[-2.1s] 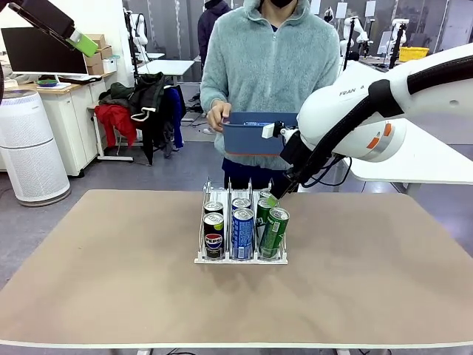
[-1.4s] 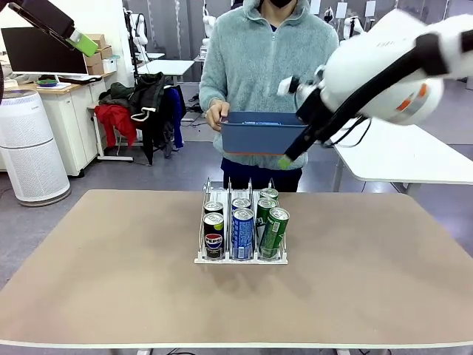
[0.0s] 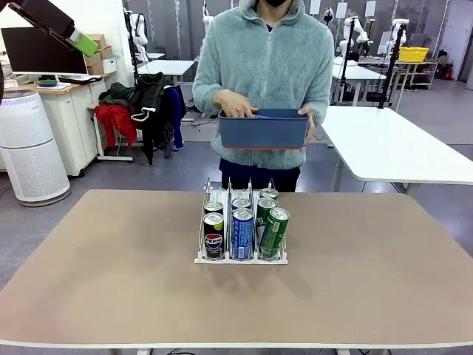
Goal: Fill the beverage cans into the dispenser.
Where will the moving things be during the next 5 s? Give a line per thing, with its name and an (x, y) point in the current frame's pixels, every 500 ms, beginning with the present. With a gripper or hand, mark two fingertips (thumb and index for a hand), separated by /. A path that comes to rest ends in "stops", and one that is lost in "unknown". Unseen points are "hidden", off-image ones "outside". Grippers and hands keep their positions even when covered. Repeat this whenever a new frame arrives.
blue Pocari Sweat can: (260, 121) (261, 110) (242, 66) (214, 44) (170, 57) (151, 95) (154, 100) (157, 103) (158, 108) (158, 111) (155, 114)
blue plastic basket: (264, 129) (262, 128) (270, 124) (278, 122) (281, 125) (278, 132) (280, 132) (281, 133) (281, 134) stops
hand on the left: (257, 110)/(251, 118) (254, 100)/(256, 114) (231, 72)/(242, 78) (212, 57)/(223, 66) (170, 69)/(179, 78) (168, 91)/(144, 110) (170, 96)/(147, 113) (173, 100)/(149, 116) (174, 104)/(152, 120) (173, 106)/(152, 123) (169, 108)/(149, 126)
hand on the right: (299, 112)/(307, 135) (297, 112)/(306, 133) (305, 107)/(313, 129) (313, 105)/(322, 126) (316, 106)/(323, 126) (312, 114)/(320, 133) (315, 114)/(322, 134) (316, 115)/(323, 135) (315, 117)/(321, 136) stops

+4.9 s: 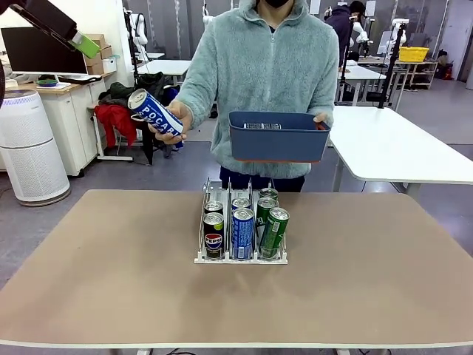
blue Pocari Sweat can: (155, 113) (153, 114) (151, 113) (150, 111) (149, 110) (148, 111) stops
hand on the left: (169, 107)/(149, 126) (167, 109)/(147, 127) (166, 108)/(145, 127) (165, 106)/(144, 125) (163, 106)/(144, 124) (161, 106)/(142, 124) stops
robot's left gripper: (95, 54)/(79, 45) (111, 68)/(93, 58) (128, 95)/(109, 82) (132, 98)/(113, 85) (138, 100)/(118, 88) (144, 107)/(125, 96) (150, 113)/(131, 102) (150, 113)/(141, 108) (146, 111)/(145, 110) (150, 112)/(138, 106) (150, 113)/(139, 108)

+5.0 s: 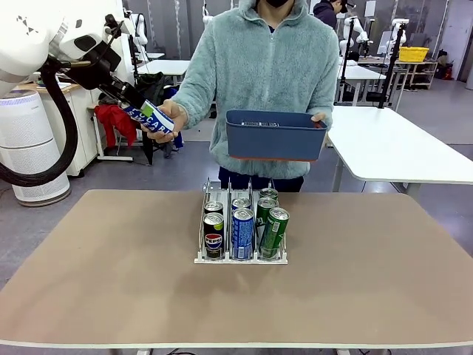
blue Pocari Sweat can: (146, 113) (146, 113) (147, 115) (147, 116) (148, 116) (152, 126) (169, 157) (167, 157) (190, 170) (217, 188) (239, 208)
hand on the left: (160, 107)/(142, 126) (161, 105)/(140, 128) (167, 96)/(129, 133) (191, 102)/(170, 138) (221, 112)/(225, 143) (225, 106)/(229, 138) (228, 106)/(232, 138) (229, 105)/(232, 136) (230, 105)/(233, 136) stops
hand on the right: (312, 118)/(317, 138) (310, 117)/(316, 137) (306, 115)/(317, 136) (307, 115)/(318, 136) (308, 115)/(320, 135) (312, 110)/(321, 132) stops
robot's left gripper: (150, 113)/(139, 108) (150, 113)/(139, 108) (150, 114)/(139, 108) (150, 114)/(139, 109) (150, 114)/(139, 109) (159, 124)/(144, 119) (178, 157)/(163, 150) (175, 155)/(160, 148) (191, 165)/(175, 158) (232, 191)/(214, 181) (250, 210)/(233, 200)

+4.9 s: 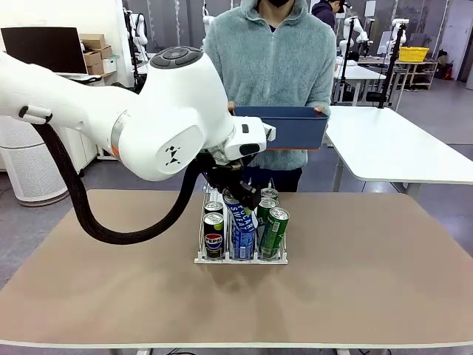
blue Pocari Sweat can: (240, 209) (236, 206) (242, 221) (242, 229) (241, 235) (240, 236) (239, 226) (238, 225) (238, 228) (240, 231) (241, 234)
blue beverage can: (242, 234) (242, 234) (242, 234) (242, 233) (242, 233) (243, 231) (244, 225) stops
robot's left gripper: (251, 211)/(233, 200) (247, 209)/(230, 198) (255, 225)/(237, 213) (251, 236)/(234, 223) (252, 241)/(235, 228) (251, 240)/(234, 228) (250, 228)/(235, 218) (245, 225)/(231, 215) (249, 235)/(235, 225) (255, 236)/(235, 221) (259, 220)/(236, 203)

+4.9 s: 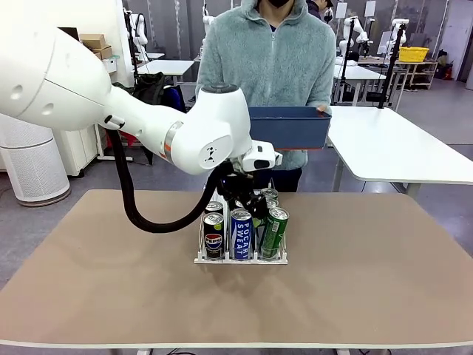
black Pepsi can: hidden hidden hidden hidden hidden hidden hidden (257, 111) (243, 63) (175, 74) (167, 88)
blue plastic basket: (282, 128) (281, 128) (280, 128) (280, 128) (280, 128) (280, 126) (275, 126) (273, 126) (279, 124) (289, 119) (293, 125)
hand on the left: outside outside outside outside (231, 105)/(235, 134) (237, 103)/(239, 129) (256, 102)/(253, 112) (258, 105)/(258, 111) (243, 65)/(249, 74) (187, 71)/(167, 84) (181, 84)/(154, 96)
hand on the right: (317, 109)/(325, 131) (316, 109)/(324, 131) (315, 109)/(324, 131) (315, 110)/(323, 131) (314, 110)/(322, 132) (313, 110)/(322, 131) (309, 109)/(319, 132) (308, 109)/(317, 134) (314, 108)/(322, 130) (324, 102)/(330, 123) (326, 109)/(333, 128)
robot's left gripper: (258, 224)/(235, 209) (261, 212)/(236, 196) (261, 216)/(236, 200) (265, 182)/(240, 169) (221, 101)/(194, 94) (176, 50)/(145, 41) (159, 26)/(124, 18) stops

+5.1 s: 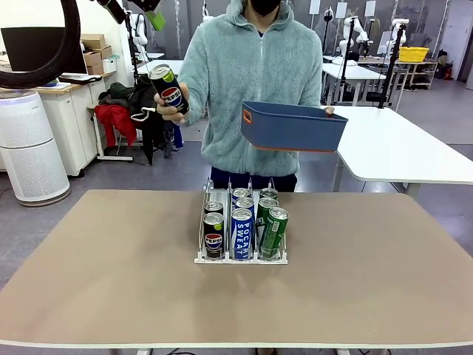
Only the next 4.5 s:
black Pepsi can: (169, 89) (165, 94) (171, 96) stops
blue plastic basket: (293, 126) (290, 125) (281, 131) stops
hand on the right: (326, 111)/(333, 130) (324, 109)/(330, 129) (316, 114)/(321, 133) stops
robot's left gripper: (160, 26)/(125, 18) (160, 26)/(125, 18) (160, 26)/(125, 18) (159, 32)/(125, 25) (156, 57)/(126, 50) (156, 75)/(130, 65) (166, 85)/(141, 76) (171, 90)/(148, 81) (174, 95)/(152, 86) (177, 95)/(155, 86)

